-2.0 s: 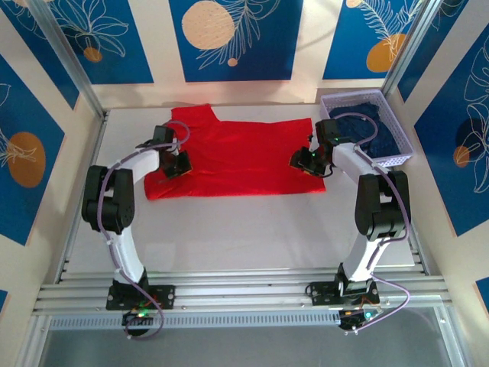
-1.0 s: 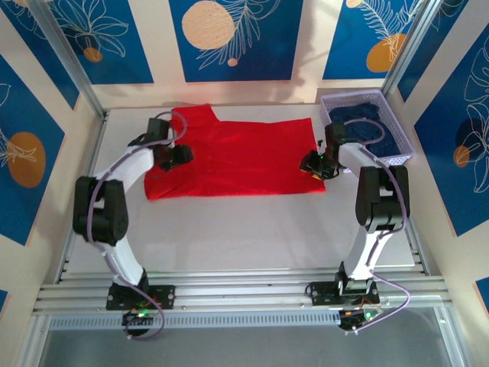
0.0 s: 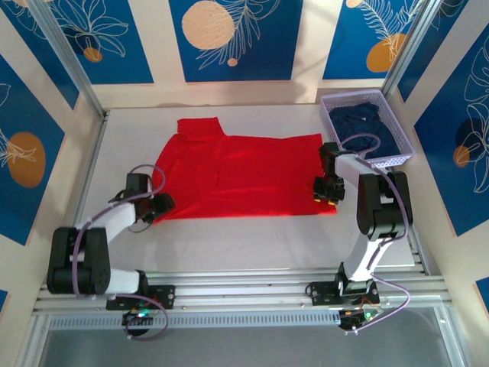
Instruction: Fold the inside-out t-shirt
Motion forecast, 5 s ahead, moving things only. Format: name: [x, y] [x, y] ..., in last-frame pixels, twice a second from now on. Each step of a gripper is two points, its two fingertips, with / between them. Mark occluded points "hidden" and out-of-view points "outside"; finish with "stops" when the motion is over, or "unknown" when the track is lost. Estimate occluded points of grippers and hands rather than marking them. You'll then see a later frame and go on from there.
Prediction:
red t-shirt: [238, 174] [238, 177] [235, 188] [232, 200] stops
robot's left gripper: [160, 212]/[171, 204] [168, 193]/[180, 186] [169, 216]/[181, 209] [157, 161]/[170, 154] [168, 150]/[175, 146] [176, 143]/[177, 142] [179, 128]/[179, 128] [180, 129]/[180, 129] [181, 130]/[181, 130] [180, 129]/[180, 129] [172, 125]/[172, 125]
robot's right gripper: [320, 200]/[329, 202] [311, 187]/[321, 190] [315, 204]/[324, 206] [297, 172]/[312, 176] [291, 170]/[306, 174] [288, 167]/[303, 171] [297, 155]/[311, 160] [307, 150]/[320, 155] [309, 150]/[320, 153] [314, 151]/[316, 151] [320, 148]/[321, 149]

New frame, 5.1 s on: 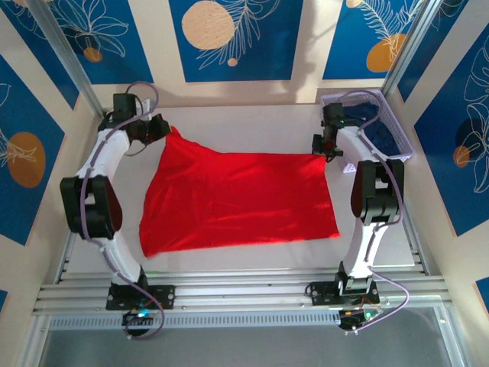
red t-shirt: [231, 196] [233, 207] [235, 210] [237, 212] stops
robot's left gripper: [171, 130]/[171, 130] [161, 158]/[161, 158] [159, 187]/[159, 187] [162, 225]/[165, 223] [166, 212]/[177, 208] [183, 196]/[197, 193] [201, 201]/[213, 201] [198, 214]/[209, 214] [196, 212]/[203, 212] [202, 213]/[202, 213] [201, 231]/[214, 231]
robot's right gripper: [321, 152]/[323, 152] [326, 170]/[328, 170] [325, 182]/[327, 183] [317, 196]/[328, 202] [286, 186]/[298, 188] [282, 185]/[294, 187] [282, 185]/[294, 187] [280, 187]/[292, 189] [279, 189]/[291, 191] stops

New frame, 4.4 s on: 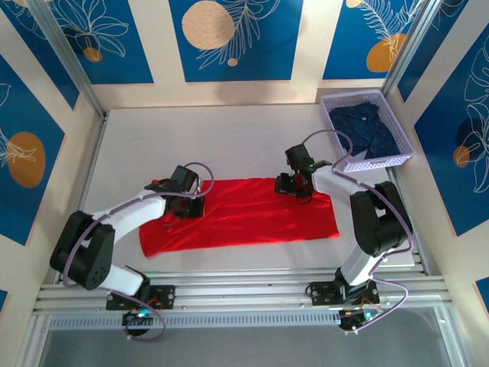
robot's left gripper: [200, 212]/[201, 212] [206, 233]/[217, 233] [162, 226]/[176, 221] [166, 236]/[172, 233] [168, 234]/[168, 234] [154, 239]/[167, 233] [136, 211]/[160, 199] [144, 213]/[168, 204] [164, 212]/[179, 206] [175, 212]/[184, 209] [182, 213]/[186, 212]
robot's right gripper: [279, 189]/[291, 191] [279, 190]/[292, 192] [221, 211]/[232, 209] [212, 222]/[219, 221] [215, 223]/[216, 223] [219, 227]/[226, 226] [213, 215]/[225, 213] [223, 212]/[237, 210] stops

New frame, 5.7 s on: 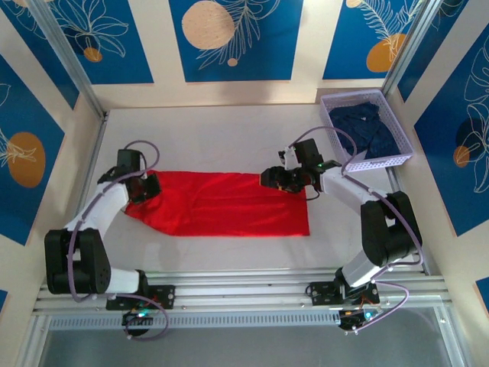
red t-shirt: [219, 203] [202, 200] [186, 196] [193, 197] [203, 197] [215, 198] [219, 198] [219, 198] [219, 197] [219, 197] [228, 192]
robot's left gripper: [156, 191]/[156, 191] [123, 177]/[123, 177] [124, 179]/[124, 179] [127, 180]/[127, 180] [188, 178]/[188, 178] [251, 185]/[270, 182] [201, 189]/[225, 186] [237, 202]/[258, 203] [256, 208]/[276, 215] [216, 201]/[238, 202] [216, 204]/[238, 207]
robot's right gripper: [261, 183]/[274, 186] [259, 184]/[272, 187] [246, 186]/[257, 188] [248, 190]/[258, 191] [247, 189]/[258, 190] [277, 185]/[290, 188] [249, 177]/[264, 179] [251, 167]/[263, 167] [262, 163]/[277, 166] [256, 174]/[266, 175] [265, 164]/[279, 165]

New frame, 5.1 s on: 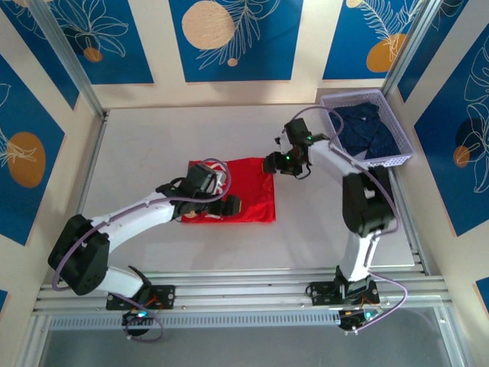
red t-shirt: [230, 191] [231, 191] [232, 192] [232, 192] [229, 192] [228, 193] [228, 193] [227, 193] [226, 192] [227, 188] [239, 154]
robot's left gripper: [214, 204]/[236, 206] [203, 196]/[226, 197] [196, 196]/[220, 196] [203, 188]/[225, 189] [204, 212]/[225, 212] [213, 187]/[234, 186] [210, 152]/[229, 151] [225, 156]/[236, 156] [228, 155]/[235, 153] [230, 151]/[230, 151] [225, 123]/[225, 123]
robot's right gripper: [266, 170]/[280, 171] [265, 198]/[271, 198] [278, 208]/[281, 208] [263, 198]/[271, 199] [262, 191]/[269, 193] [258, 160]/[271, 162] [265, 171]/[282, 175] [258, 171]/[269, 174] [258, 170]/[263, 172] [261, 168]/[263, 169] [269, 131]/[271, 132]

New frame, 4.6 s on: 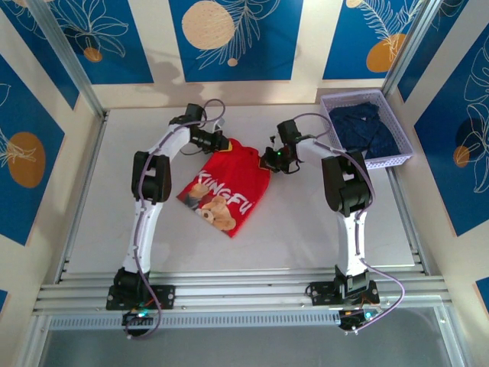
red t-shirt: [227, 187] [242, 145] [244, 115] [241, 183] [240, 189] [240, 183] [241, 180] [241, 181] [241, 181] [241, 180] [244, 177]
robot's left gripper: [231, 149]/[231, 149] [224, 111]/[224, 111] [219, 101]/[219, 101] [216, 173]/[216, 173] [213, 181]/[213, 181] [206, 174]/[213, 173] [191, 169]/[208, 166] [207, 180]/[224, 178] [193, 177]/[213, 173] [204, 185]/[223, 181] [220, 180]/[225, 178]
robot's right gripper: [261, 166]/[263, 167] [270, 115]/[272, 115] [265, 99]/[267, 99] [264, 166]/[266, 166] [258, 166]/[260, 166] [255, 161]/[261, 161] [262, 151]/[277, 151] [251, 161]/[263, 163] [257, 155]/[271, 158] [261, 159]/[274, 161] [262, 161]/[275, 163]

